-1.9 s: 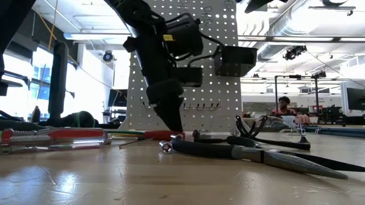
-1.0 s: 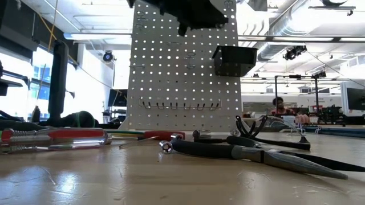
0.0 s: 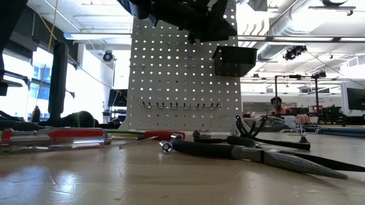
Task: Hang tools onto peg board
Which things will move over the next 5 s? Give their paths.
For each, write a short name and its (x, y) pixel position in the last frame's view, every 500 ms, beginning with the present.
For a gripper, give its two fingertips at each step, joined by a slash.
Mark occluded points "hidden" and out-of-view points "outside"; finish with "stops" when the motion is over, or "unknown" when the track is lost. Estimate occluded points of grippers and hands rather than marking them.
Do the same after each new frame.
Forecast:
small chrome socket: (177, 138) (177, 138) (177, 138) (177, 138) (177, 138) (177, 138) (179, 122) (180, 102) (181, 85) hidden hidden
robot's left gripper: (228, 38)/(236, 34) (204, 1)/outside (160, 71)/(159, 57) (200, 91)/(190, 94) (188, 124)/(171, 134) (187, 126)/(174, 132) (178, 143)/(165, 148) (172, 144)/(169, 145) (203, 53)/(203, 53) (239, 20)/(239, 20) (233, 7)/(233, 7)
robot's right gripper: outside outside outside outside/(232, 5) outside/(236, 8) outside/(236, 8) outside/(236, 9) outside/(236, 9) outside stops

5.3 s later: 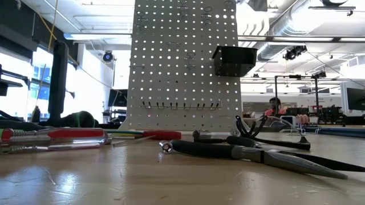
large chrome socket: (166, 147) (166, 147) (166, 147) (166, 147) (166, 147) (166, 147) (166, 147) (166, 147) (160, 148) (146, 150) (113, 158)
chrome socket: hidden hidden hidden hidden hidden hidden (256, 136) (259, 137) (262, 138) (267, 139) (271, 140)
black-framed safety glasses: (267, 133) (267, 133) (267, 133) (267, 133) (267, 133) (267, 133) (267, 133) (267, 133) (265, 134) (261, 134) (259, 134)
robot's left gripper: outside (149, 71)/(149, 69) (133, 88)/(134, 85) stops
robot's right gripper: outside (286, 33)/(288, 37) (259, 103)/(264, 106) (249, 125)/(259, 124) (241, 130)/(247, 128) (239, 140)/(242, 139) (230, 97)/(230, 97) (235, 96)/(235, 96) (255, 99)/(255, 99) (267, 131)/(270, 134) (276, 141)/(272, 140)

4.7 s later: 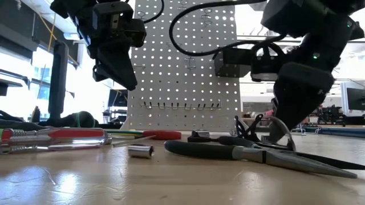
large chrome socket: (141, 151) (110, 159) hidden hidden hidden hidden hidden hidden hidden hidden hidden
chrome socket: (269, 140) (268, 139) (258, 138) (257, 138) (257, 138) (256, 138) (262, 137) (286, 140) (305, 145) (301, 146) (301, 146)
robot's left gripper: (134, 89)/(135, 86) (135, 89)/(136, 86) (101, 94)/(100, 91) outside outside outside stops
robot's right gripper: (270, 141)/(271, 141) (267, 138)/(266, 138) (257, 135)/(257, 135) (258, 136)/(258, 136) (257, 135)/(257, 135) (256, 135)/(256, 135) (256, 137)/(256, 137) (256, 137)/(256, 137) (255, 131)/(255, 131) stops

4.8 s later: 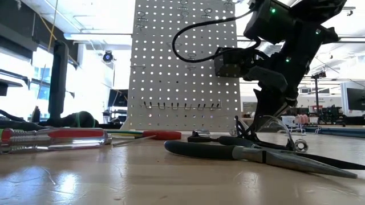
large chrome socket: hidden hidden hidden (1, 190) (1, 190) (1, 190) (1, 190) (1, 190) (1, 190) (1, 190) (7, 179)
chrome socket: (301, 146) (301, 146) (301, 146) (302, 146) (302, 146) (301, 146) (301, 146) (300, 145) (301, 145) (308, 146) (324, 147)
robot's right gripper: (254, 129)/(254, 129) (253, 128)/(253, 128) (252, 128)/(252, 128) (252, 129)/(252, 129) (246, 117)/(246, 117) stops

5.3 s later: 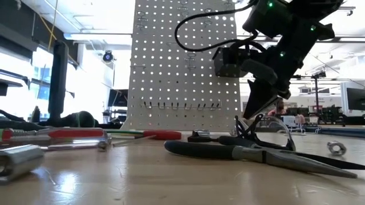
large chrome socket: (15, 163) (85, 161) (156, 159) (203, 156) (163, 151) (116, 146) (82, 144) (75, 144) (76, 144) (70, 145) (53, 147)
chrome socket: (202, 134) hidden hidden hidden hidden (177, 133) (172, 132) stops
needle-nose pliers: (261, 155) (261, 155) (261, 155) (260, 154) (255, 148) (252, 145) stops
black-framed safety glasses: (259, 134) (259, 134) (259, 134) (264, 134) (289, 132) (304, 130) stops
robot's left gripper: outside outside (54, 157)/(54, 157) (214, 147)/(214, 147) (207, 106)/(207, 106) (179, 55)/(179, 55) (106, 67)/(106, 66) (96, 89)/(101, 77) (83, 107)/(92, 90) (97, 116)/(111, 101) (76, 161)/(88, 157)
robot's right gripper: (246, 117)/(246, 117) (246, 118)/(246, 118) (251, 120)/(251, 120) (256, 97)/(256, 97) (265, 57)/(265, 57) (264, 71)/(264, 71) (269, 99)/(269, 99) (273, 110)/(273, 110) (272, 110)/(272, 110) (273, 110)/(273, 110) (271, 107)/(271, 107)

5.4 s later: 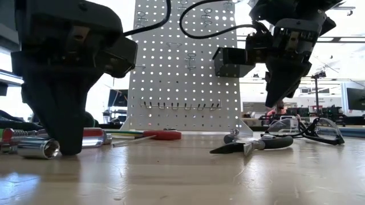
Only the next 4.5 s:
large chrome socket: (39, 149) (35, 148) (33, 150) (50, 148) (67, 146) (106, 116) (193, 43) hidden hidden hidden
robot's left gripper: (77, 158)/(79, 158) (74, 130)/(66, 128) (35, 148)/outside (68, 155)/(43, 159) (85, 155)/(67, 160) (80, 139)/(77, 139) (200, 42)/(202, 40) (243, 32)/(245, 30) (231, 41)/(237, 38) outside
robot's right gripper: (268, 106)/(268, 106) (267, 106)/(267, 106) (260, 107)/(260, 107) (260, 107)/(260, 107) (259, 108)/(259, 108) (262, 106)/(262, 106) (263, 46)/(263, 46) (252, 6)/(252, 7) (251, 11)/(251, 11) outside/(251, 7)

